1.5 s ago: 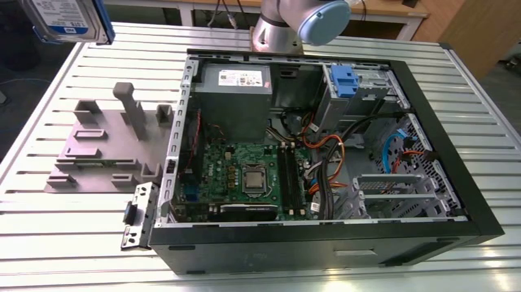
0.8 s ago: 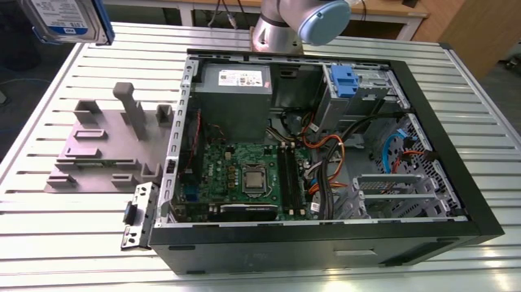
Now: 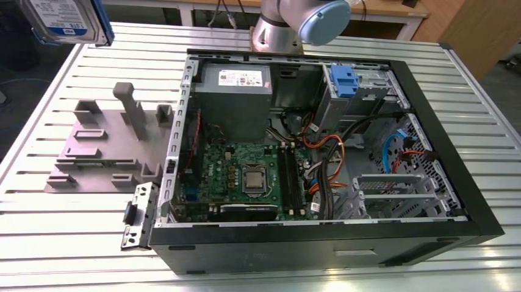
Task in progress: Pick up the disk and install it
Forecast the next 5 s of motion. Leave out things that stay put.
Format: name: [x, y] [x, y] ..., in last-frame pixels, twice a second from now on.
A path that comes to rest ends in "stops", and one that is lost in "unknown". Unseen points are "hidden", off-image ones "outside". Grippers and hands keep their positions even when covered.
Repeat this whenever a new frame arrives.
hard disk in blue caddy: [68, 15] [69, 16] [70, 17] [71, 17] [72, 18] [76, 18] stops

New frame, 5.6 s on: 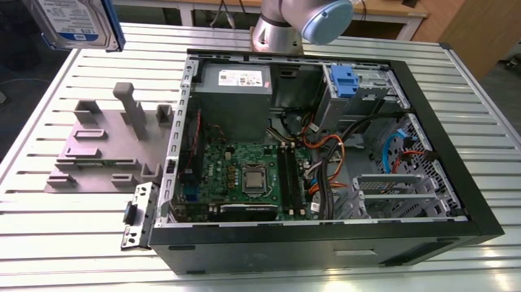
hard disk in blue caddy: [77, 19] [76, 17] [74, 17] [72, 18] [70, 19] [69, 21] [67, 22] [66, 23] [66, 23] [67, 23] [71, 23]

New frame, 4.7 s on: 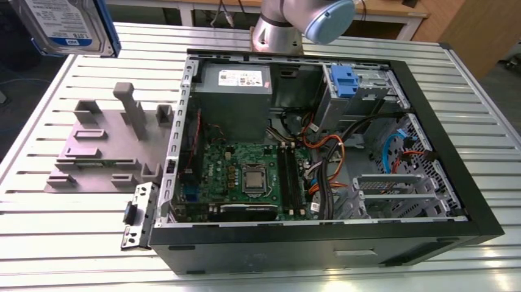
hard disk in blue caddy: [69, 23] [73, 23] [76, 23] [80, 24] [84, 24] [88, 24] [92, 24] [95, 24] [98, 24] [102, 24] [105, 24]

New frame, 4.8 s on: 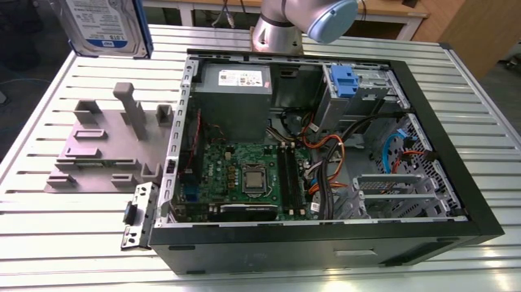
hard disk in blue caddy: [103, 24] [107, 24] [111, 24] [115, 24] [121, 24] [128, 24] [135, 24] [141, 24] [147, 24] [152, 24] [157, 24]

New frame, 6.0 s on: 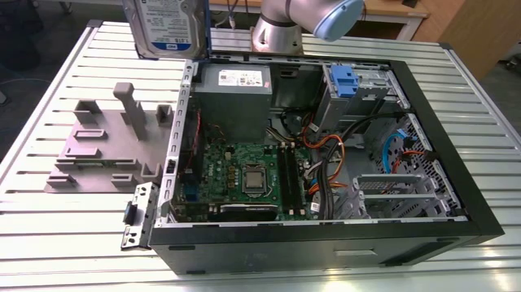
hard disk in blue caddy: [168, 24] [173, 24] [178, 24] [184, 24] [189, 25] [194, 25] [199, 25] [204, 25] [209, 25] [214, 25] [220, 25]

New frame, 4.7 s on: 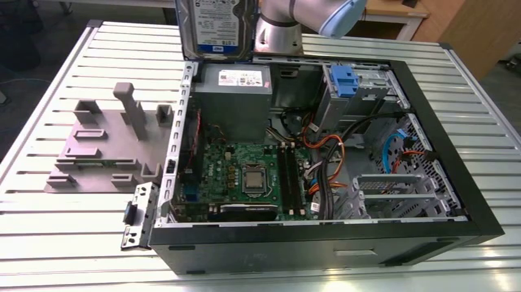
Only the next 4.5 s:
hard disk in blue caddy: [217, 25] [222, 25] [227, 25] [232, 25] [237, 26] [242, 26] [245, 26] stops

